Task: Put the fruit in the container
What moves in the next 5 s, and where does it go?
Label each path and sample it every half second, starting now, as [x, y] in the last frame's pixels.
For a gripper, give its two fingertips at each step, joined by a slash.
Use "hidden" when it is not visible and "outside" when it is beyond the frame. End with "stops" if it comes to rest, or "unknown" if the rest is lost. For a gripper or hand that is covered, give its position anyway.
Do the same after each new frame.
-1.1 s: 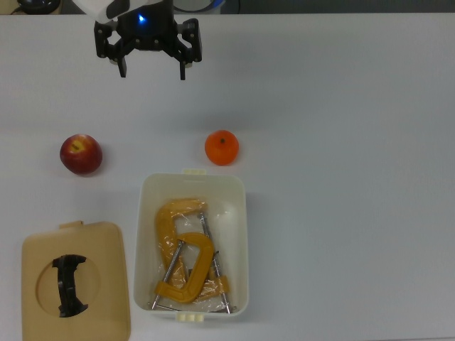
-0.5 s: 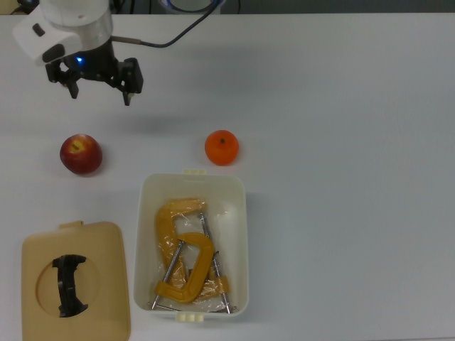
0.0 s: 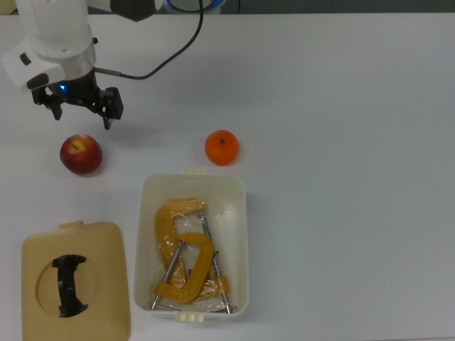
red apple: [81, 154] [81, 154] [81, 155] [78, 151] [90, 141] [155, 172] [191, 209] [215, 217] [219, 217] stops
gripper: [63, 118]/[108, 126] [61, 132]/[105, 141] [65, 144]/[106, 152] [64, 146]/[101, 154] [71, 126]/[112, 134] [136, 160]/[175, 172] [151, 172]/[195, 188] [158, 150]/[204, 162] [200, 137]/[243, 141] [202, 141]/[241, 144] [205, 145]/[238, 149]

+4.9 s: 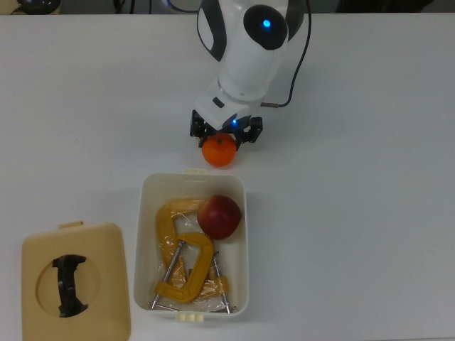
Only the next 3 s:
orange: [219, 149] [215, 152] [198, 171] [182, 210] [179, 218] stops
gripper: [205, 145]/[236, 148] [209, 146]/[247, 151] [180, 165]/[218, 177] [170, 178]/[214, 197] [174, 153]/[220, 165] [159, 102]/[207, 104] unknown

